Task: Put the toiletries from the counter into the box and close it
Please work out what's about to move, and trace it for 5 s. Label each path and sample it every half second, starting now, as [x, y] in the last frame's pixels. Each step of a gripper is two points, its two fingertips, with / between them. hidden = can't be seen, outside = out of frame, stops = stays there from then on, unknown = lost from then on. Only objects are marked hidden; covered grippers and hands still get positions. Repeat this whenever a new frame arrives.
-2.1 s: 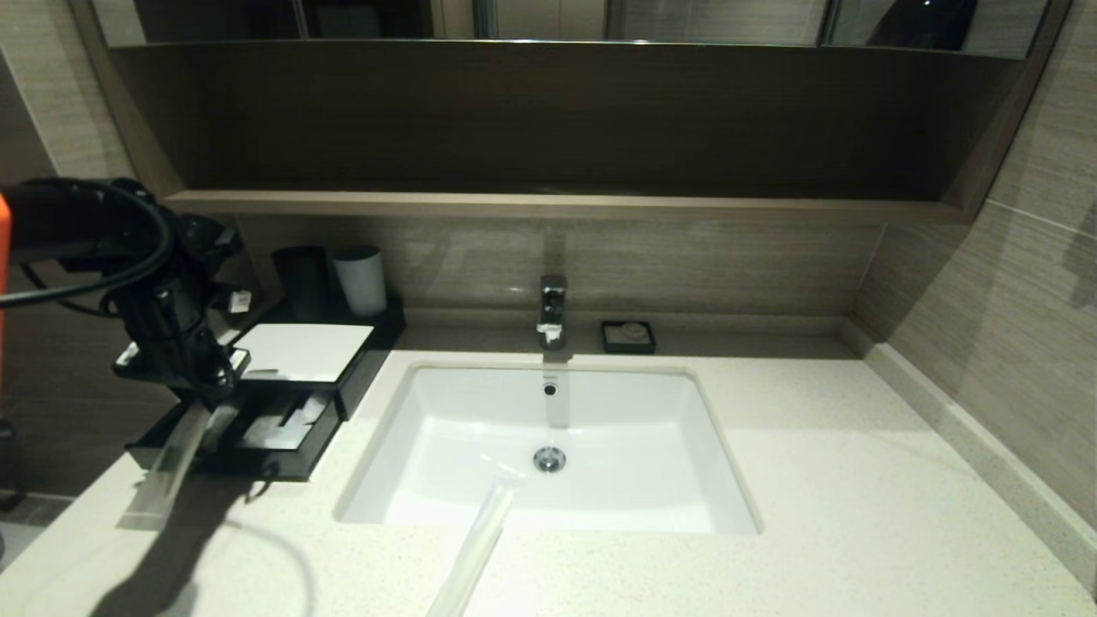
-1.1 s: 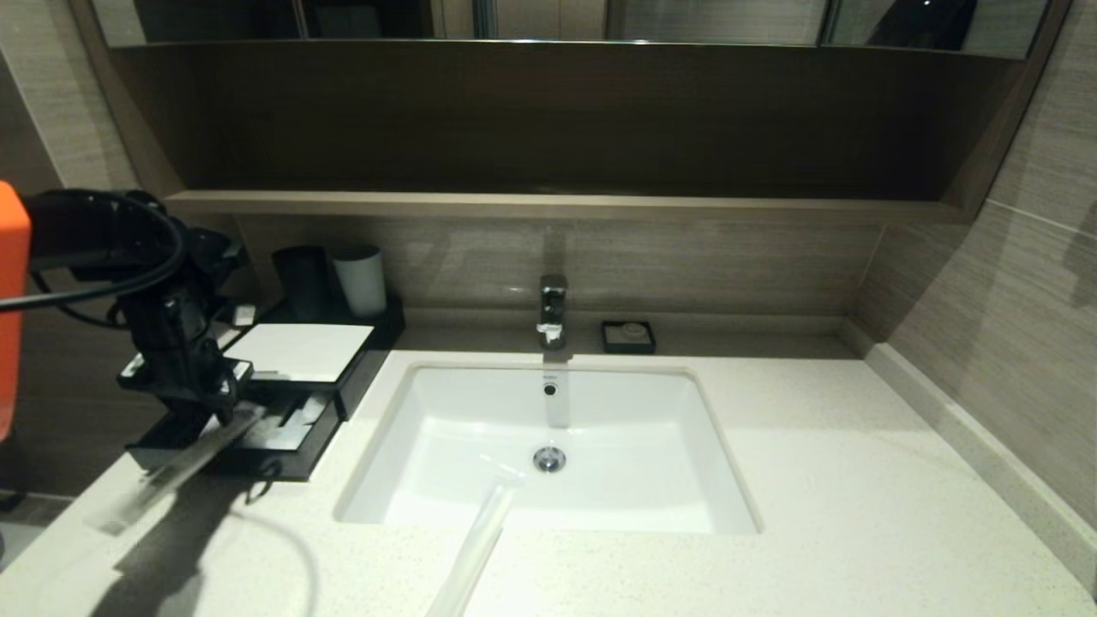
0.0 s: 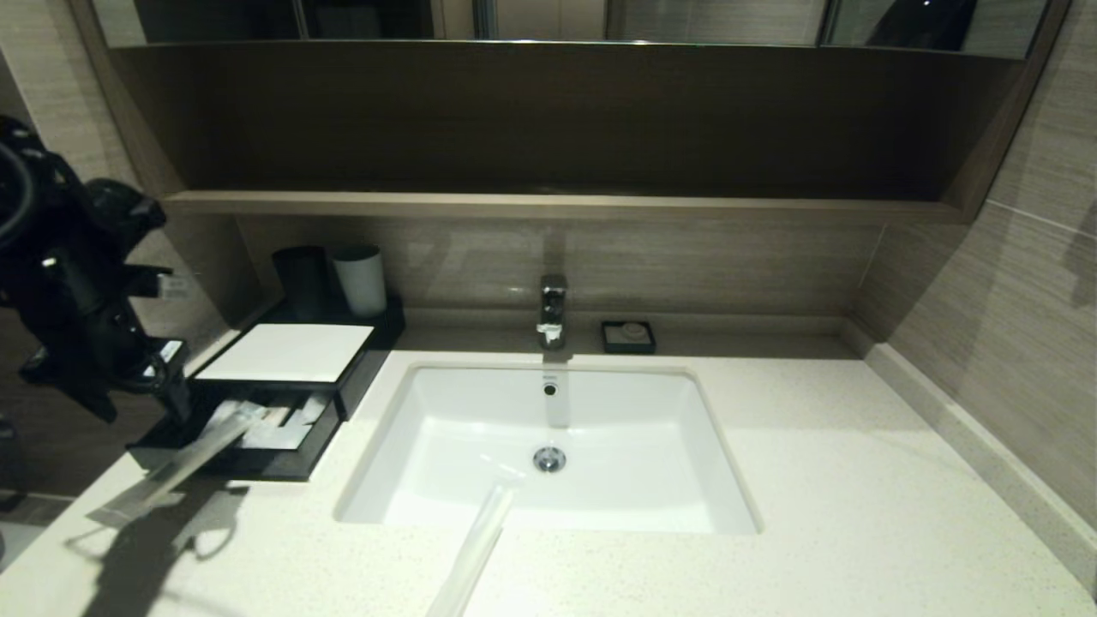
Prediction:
wrapped toothbrush packet: [178, 464] [178, 464] [178, 464] [178, 464] [178, 464] [182, 462] [193, 456] [204, 449] [211, 444] [217, 440] [224, 434]
robot's left gripper: [112, 416]/[181, 421] [74, 483]/[77, 483] [31, 533]/[34, 534] [52, 550]/[55, 550] [73, 553]/[77, 553] [91, 546]/[94, 546] [110, 532]/[113, 532] [136, 513]/[138, 513] [147, 506]/[149, 506] [155, 497]/[158, 497] [169, 487]/[171, 487]

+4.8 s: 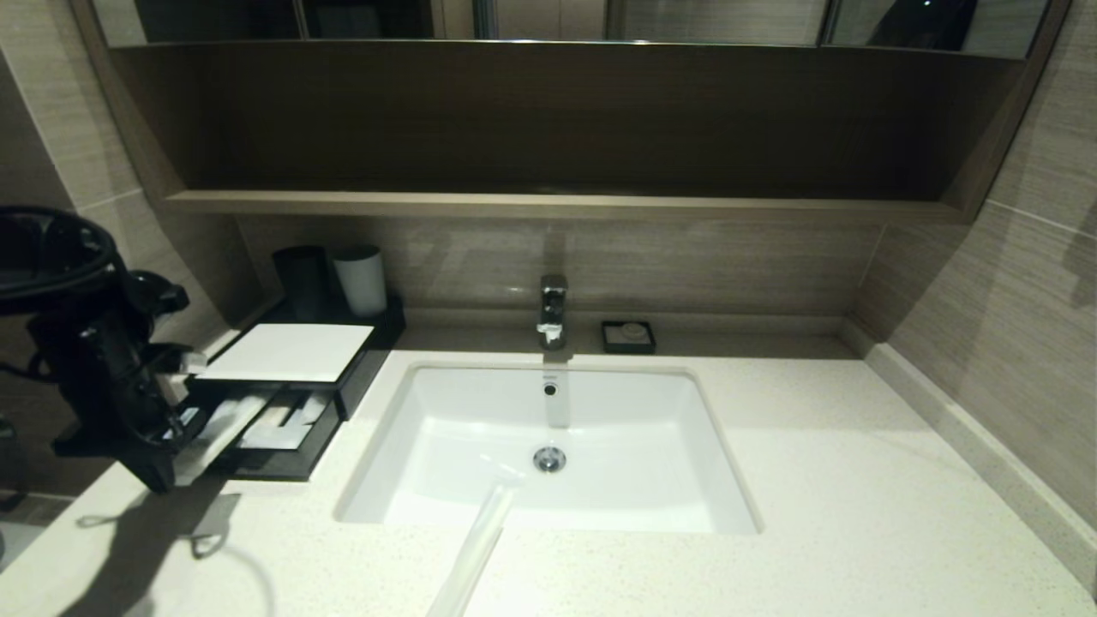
wrapped toothbrush packet: [221, 437] [229, 431] [236, 425] [243, 420] [249, 416] [253, 413] [251, 414] hidden hidden hidden hidden
robot's left gripper: [162, 491]/[164, 491] [176, 483]/[179, 483] [182, 475]/[185, 474] [190, 469]/[193, 469] [201, 459]/[203, 459] [210, 446]/[212, 446] [207, 417]/[210, 417] [256, 444]/[258, 445] [273, 592]/[276, 594] outside [373, 595]/[375, 597]

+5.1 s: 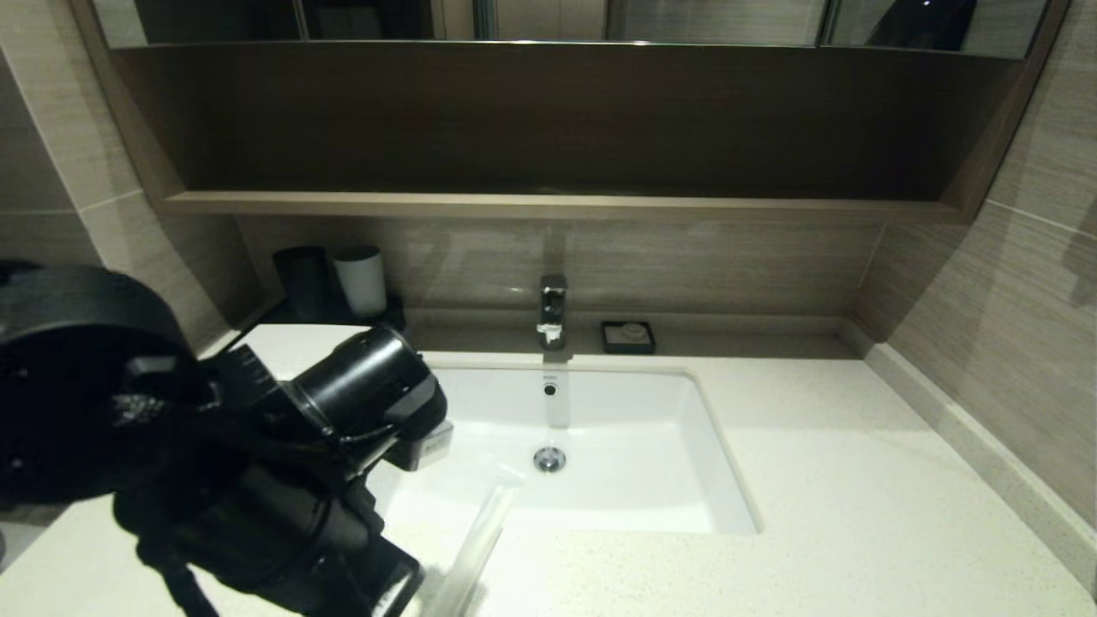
robot's left gripper: [380, 592]/[383, 594] [421, 597]/[423, 599] [429, 594]/[432, 595] [412, 586]/[448, 610] [392, 574]/outside [394, 567]/outside [398, 565]/[490, 613] [395, 566]/[489, 610] [398, 565]/[494, 599] stops

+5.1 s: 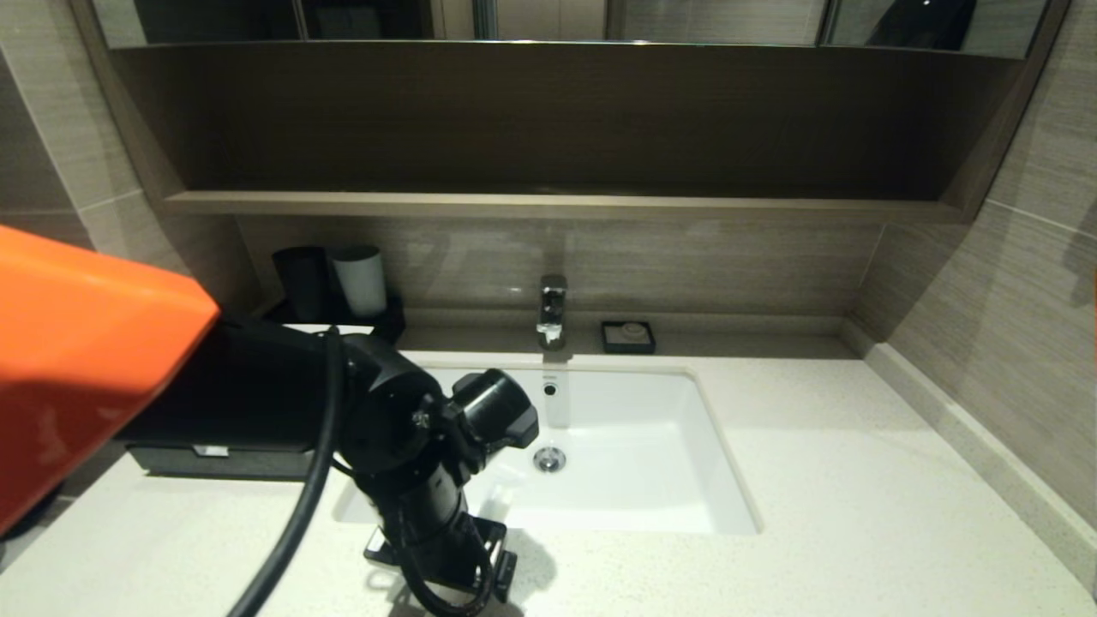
wrapped toothbrush packet: [473, 550] [473, 550] [473, 550] [471, 551] [468, 549] [442, 519] [369, 458] [282, 408] [200, 382] [164, 380] [159, 395]
robot's left gripper: [406, 564]/[501, 595] [409, 566]/[502, 596] [409, 568]/[502, 598] [428, 575]/[481, 592] [452, 584]/[454, 584] [441, 547]/[443, 547] [351, 455]/[353, 456] [252, 425]/[254, 425] [183, 399]/[186, 400] [147, 400]/[149, 401] [160, 380]/[162, 380]

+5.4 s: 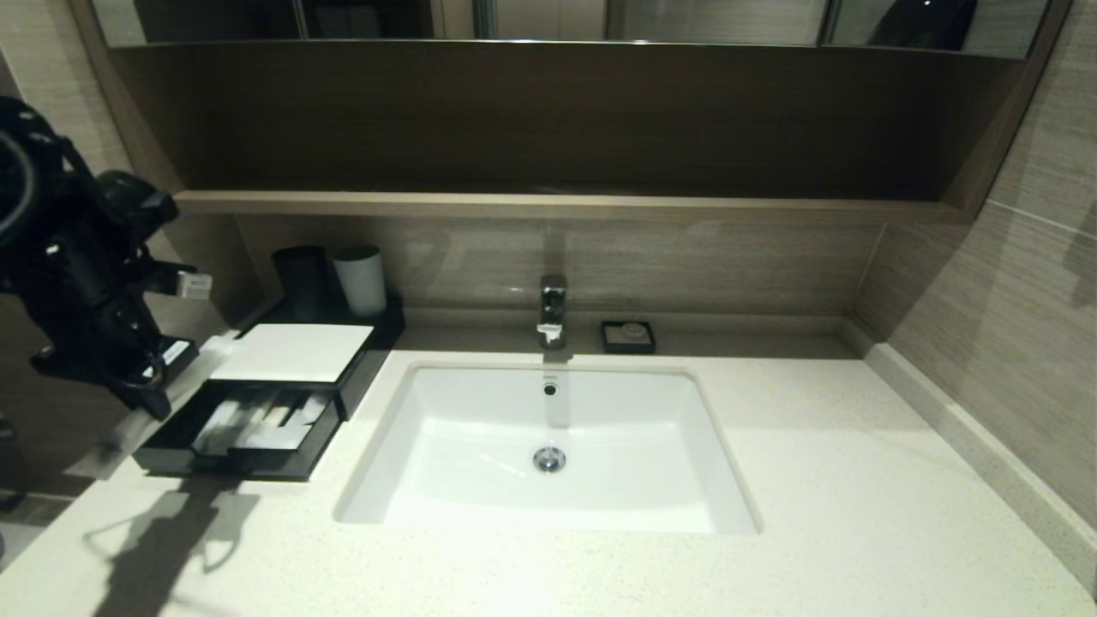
wrapped toothbrush packet: [156, 406] [164, 424] [171, 441] [177, 448] [192, 448] [210, 441] [217, 436] [223, 431] [229, 426] [235, 421] [240, 416]
robot's left gripper: [155, 417]/[157, 417] [161, 439]/[163, 440] [164, 456]/[166, 456] [168, 464]/[170, 465] [181, 465]/[183, 465] [197, 458]/[199, 458] [205, 453]/[207, 453] [215, 447]/[217, 447] [223, 440]/[225, 440] [231, 433]/[233, 433] [238, 427]/[239, 427]

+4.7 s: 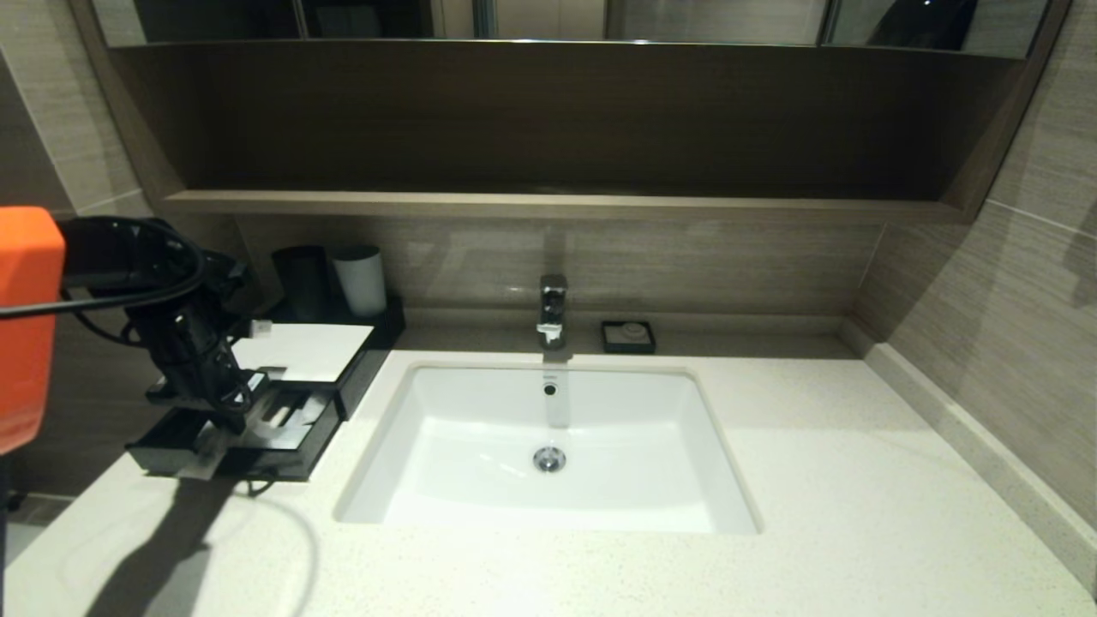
robot's left gripper: [233, 432]/[235, 432] [239, 425]/[241, 425] [247, 415]/[249, 415] [251, 411]/[253, 411] [245, 410]/[257, 412] [222, 406]/[275, 413] [195, 393]/[268, 402] [177, 403]/[220, 407] [190, 430]/[193, 431] [199, 444]/[201, 444] [203, 447]/[205, 448]

